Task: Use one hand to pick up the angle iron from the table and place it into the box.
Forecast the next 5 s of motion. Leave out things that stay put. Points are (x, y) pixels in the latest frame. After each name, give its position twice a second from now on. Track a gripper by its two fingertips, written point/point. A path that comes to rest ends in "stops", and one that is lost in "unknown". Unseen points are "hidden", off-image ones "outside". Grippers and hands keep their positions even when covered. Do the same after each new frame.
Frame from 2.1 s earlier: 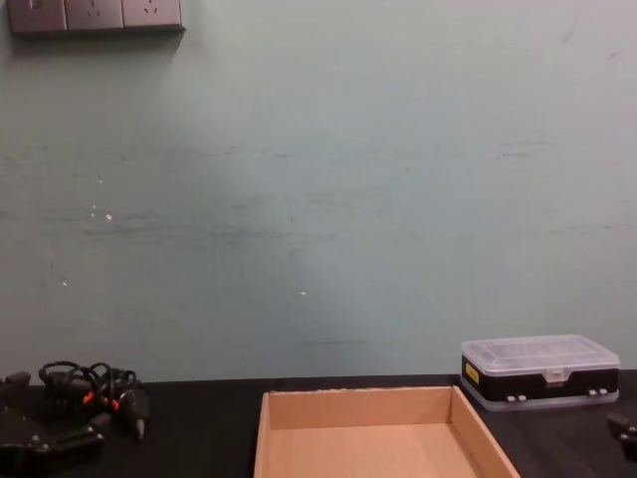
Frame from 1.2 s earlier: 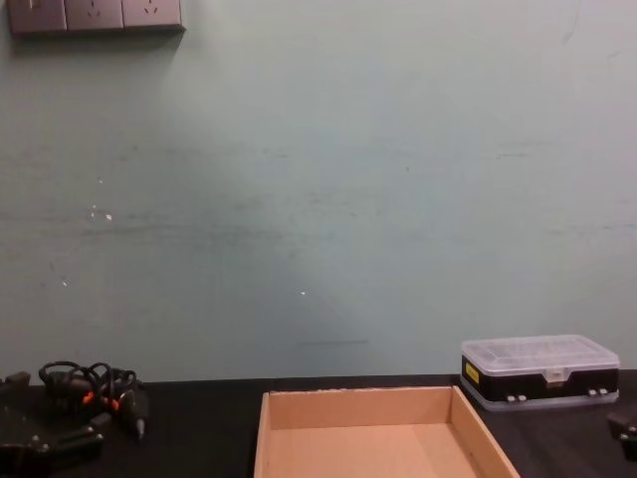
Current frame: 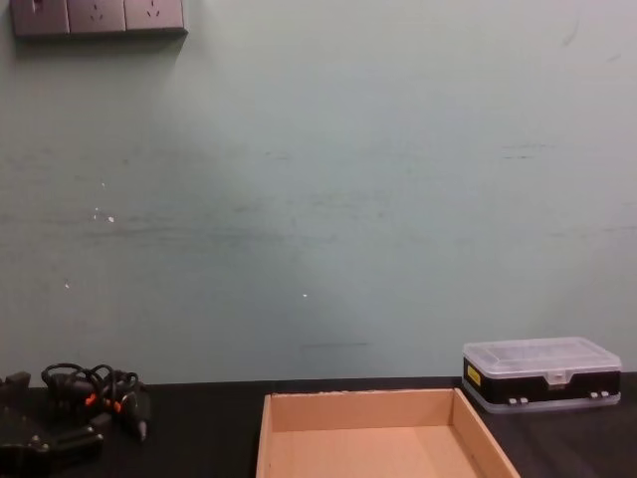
small silver angle bracket: hidden hidden hidden hidden hidden hidden (512, 440) (456, 421) (416, 422) (412, 442) (406, 444)
robot's right gripper: outside outside outside outside outside outside (557, 465)/(594, 444) (447, 408)/(481, 392) (394, 398)/(426, 385) (389, 401)/(434, 382) (379, 405)/(447, 377)

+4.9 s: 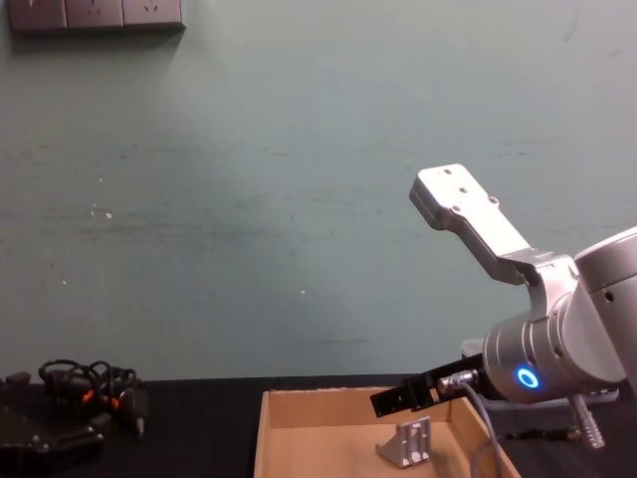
robot's right gripper: (379, 405)/(447, 377) (397, 399)/(464, 367) (433, 455)/(496, 409) outside/(509, 451) outside outside outside outside outside outside outside

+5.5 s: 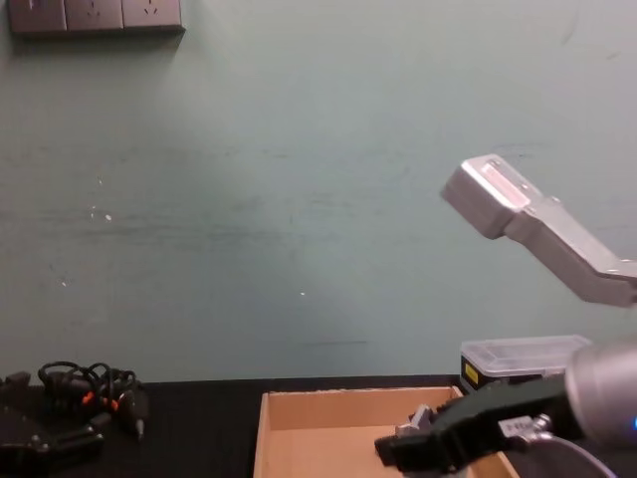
silver angle bracket: (426, 448) (375, 412) (372, 415) (354, 436) (335, 457) (327, 465) stops
robot's right gripper: (385, 450)/(413, 427) (339, 414)/(369, 396) (336, 416)/(367, 398) (321, 425)/(379, 390) (319, 427)/(382, 389) (331, 436)/(395, 394) outside/(436, 437) outside outside stops

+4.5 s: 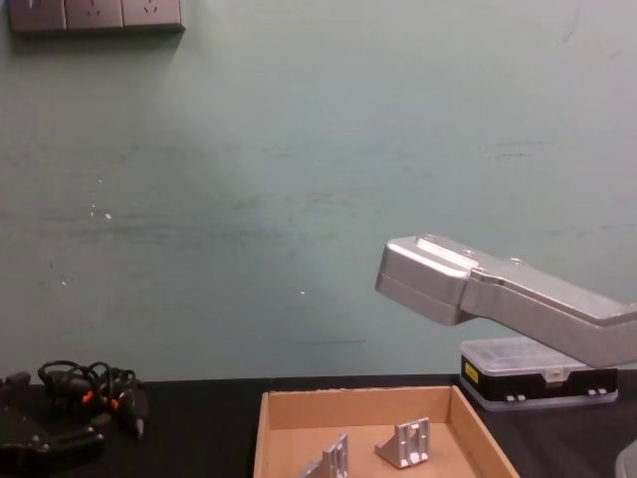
robot's right gripper: outside outside outside outside outside outside outside outside outside outside (396, 405)/(402, 401)

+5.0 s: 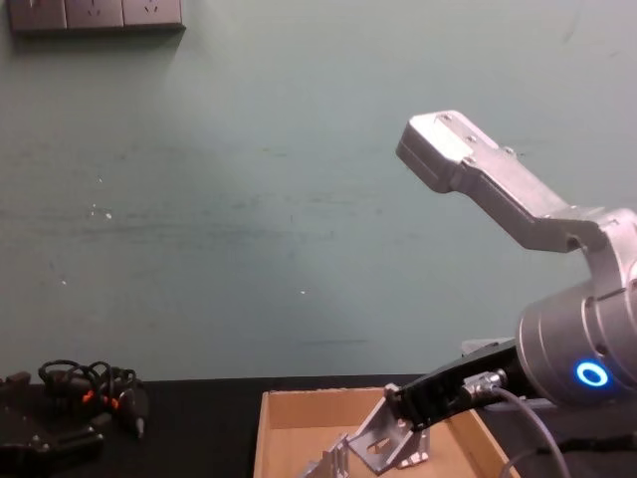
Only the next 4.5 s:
large slotted silver angle bracket: (387, 433) (385, 436) (386, 466) (365, 466) stops
robot's right gripper: (396, 405)/(402, 401) (392, 410)/(398, 406) (386, 413)/(403, 401) (368, 424)/(417, 391) (375, 423)/(444, 374) (423, 440)/(497, 379) outside/(523, 427) stops

